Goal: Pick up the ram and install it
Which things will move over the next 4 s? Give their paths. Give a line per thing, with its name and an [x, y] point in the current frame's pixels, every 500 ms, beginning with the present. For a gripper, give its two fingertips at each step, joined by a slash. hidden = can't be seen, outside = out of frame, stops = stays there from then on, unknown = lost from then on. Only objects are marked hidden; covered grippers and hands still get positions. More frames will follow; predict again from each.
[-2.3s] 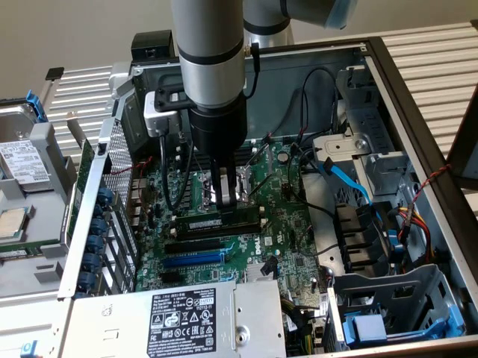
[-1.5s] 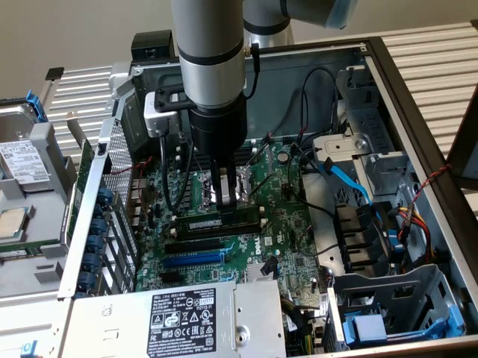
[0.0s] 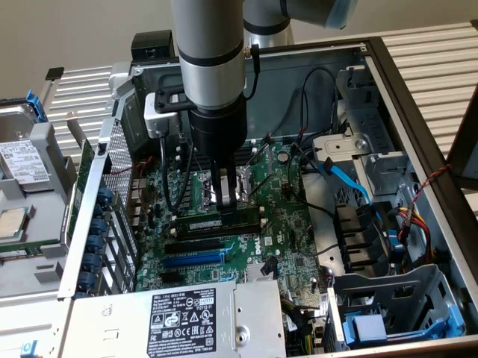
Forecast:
black robot gripper: [229, 224]/[229, 219] [229, 222]/[229, 217] [228, 219]/[228, 215] [228, 217]/[228, 213] [227, 215]/[227, 210] [227, 212]/[227, 208] [227, 210]/[227, 206] [227, 208]/[227, 203] [226, 206]/[226, 201]

